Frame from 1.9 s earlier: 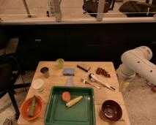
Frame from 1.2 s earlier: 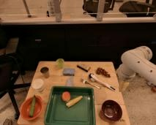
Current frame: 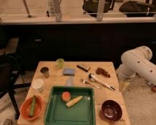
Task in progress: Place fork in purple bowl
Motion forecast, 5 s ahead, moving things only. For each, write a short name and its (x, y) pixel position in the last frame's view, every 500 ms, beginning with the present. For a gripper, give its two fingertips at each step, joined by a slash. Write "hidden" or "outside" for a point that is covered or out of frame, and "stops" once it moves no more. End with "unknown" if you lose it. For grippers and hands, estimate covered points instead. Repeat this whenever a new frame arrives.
robot's right gripper: (121, 91)/(116, 74) (118, 91)/(114, 74) (102, 92)/(102, 75) (97, 90)/(99, 75) (97, 90)/(98, 75) (94, 89)/(97, 75) (90, 88)/(96, 75) (86, 88)/(96, 78) (83, 86)/(95, 79) (82, 85)/(94, 80) (81, 86)/(94, 81)

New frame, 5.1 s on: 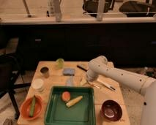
metal fork: (90, 84) (90, 84) (90, 84) (90, 84) (90, 84) (90, 83) (89, 83) (88, 83) (85, 81) (84, 78) (86, 78)
robot's right gripper: (81, 86)/(94, 81) (81, 87)/(94, 82) (82, 87)/(94, 82) (82, 87)/(94, 83) (84, 87)/(93, 83) (88, 86)/(91, 85) (89, 86)/(90, 86) (89, 86)/(90, 86) (85, 81)/(86, 81) (84, 78)/(85, 78) (88, 79)/(88, 78)

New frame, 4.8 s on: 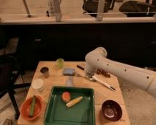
metal fork: (84, 77) (88, 80) (96, 86) (104, 92) (109, 98) (111, 103) (110, 105) stops
robot's right gripper: (86, 78)/(86, 77) (91, 81)/(91, 80) (98, 86)/(99, 85) (106, 93)/(106, 92) (111, 98)/(111, 97) (113, 104)/(113, 102) (113, 106)/(113, 105) (112, 106)/(111, 105) (112, 106)/(112, 105) (113, 109)/(111, 103) (115, 115)/(109, 98)

